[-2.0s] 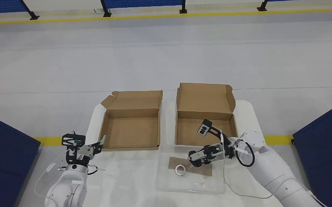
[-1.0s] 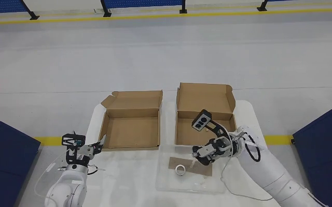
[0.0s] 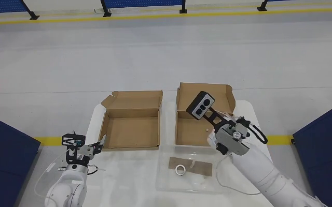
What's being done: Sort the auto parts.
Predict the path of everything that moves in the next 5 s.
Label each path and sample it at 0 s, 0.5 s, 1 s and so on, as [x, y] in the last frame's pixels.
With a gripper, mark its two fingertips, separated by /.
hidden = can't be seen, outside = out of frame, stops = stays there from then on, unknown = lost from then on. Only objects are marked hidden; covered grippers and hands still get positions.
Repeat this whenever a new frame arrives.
small metal nut: [237, 135] [236, 131] [248, 138] [258, 145] [273, 152] [282, 151] [284, 148] [254, 163] [245, 163] [252, 140] [237, 141]
robot's right gripper: [241, 136]/[240, 137] [240, 132]/[239, 133] [253, 140]/[252, 142] [256, 143]/[255, 145] [275, 150]/[274, 152] [285, 152]/[284, 154] [289, 147]/[288, 149] [255, 163]/[254, 165] [254, 163]/[253, 166] [256, 142]/[255, 143] [239, 144]/[238, 146]

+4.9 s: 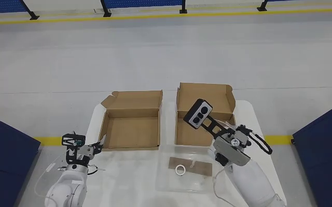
small metal nut: [235, 142] [247, 136] [246, 136] [242, 137] [241, 138] [239, 139] [234, 140] [228, 141] [217, 143] [207, 143] [196, 150]
robot's right gripper: [240, 144]/[238, 145] [257, 137]/[256, 139] [246, 138]/[244, 140] [246, 139]/[245, 141] [245, 138]/[244, 140] [243, 140]/[242, 142] [245, 143]/[244, 144] [239, 142]/[238, 143] [219, 147]/[218, 148] [215, 145]/[214, 146] [196, 149]/[196, 150]

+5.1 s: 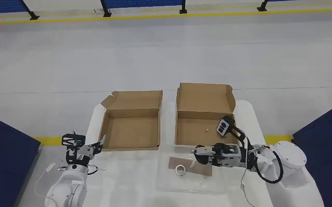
small metal nut: [193, 151] [192, 148] [205, 138] hidden hidden hidden hidden hidden hidden hidden hidden
robot's right gripper: [194, 152]/[194, 152] [192, 149]/[192, 149] [203, 138]/[204, 138] [204, 137]/[205, 137] [198, 121]/[198, 121] [196, 115]/[197, 115] [195, 119]/[195, 119] [195, 119]/[195, 119] [195, 119]/[195, 119] [195, 119]/[195, 119] [198, 125]/[198, 125]

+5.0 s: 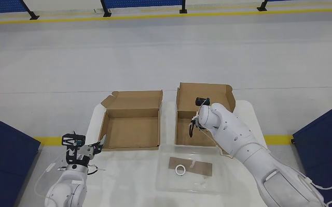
robot's left gripper: [75, 131]/[108, 135] [75, 131]/[108, 135] [75, 131]/[108, 135] [75, 131]/[108, 135] [75, 131]/[108, 135] [75, 131]/[108, 135] [75, 131]/[108, 135] [75, 131]/[108, 135] [75, 131]/[108, 135] [95, 129]/[126, 140] [114, 130]/[140, 150]
robot's right gripper: [198, 125]/[198, 125] [200, 127]/[200, 127] [200, 128]/[200, 128] [197, 127]/[203, 129] [191, 121]/[205, 125] [186, 110]/[209, 119] [207, 118]/[221, 128] [230, 134]/[232, 141] stops

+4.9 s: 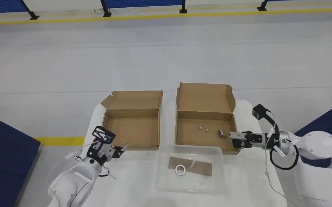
robot's left gripper: [104, 127]/[132, 144] [122, 132]/[145, 155] [164, 148]/[177, 183] [172, 158]/[181, 194] [175, 158]/[186, 193] [177, 157]/[188, 190] [177, 157]/[186, 185] [178, 165]/[182, 177] [179, 164]/[183, 176] [177, 161]/[181, 172] [178, 162]/[182, 172]

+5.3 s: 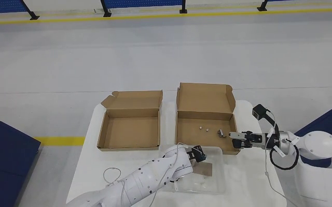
large metal ring: hidden hidden hidden hidden [184, 169] [188, 165] [190, 160] [180, 154] [166, 146] [154, 141] [145, 139]
robot's left gripper: [178, 161]/[182, 171] [177, 162]/[181, 172] [177, 162]/[181, 172] [178, 165]/[179, 166] [183, 163]/[183, 164] [186, 162]/[186, 162] [190, 154]/[190, 154] [187, 150]/[187, 151] [165, 139]/[165, 140] [162, 137]/[162, 137] [151, 134]/[151, 134]

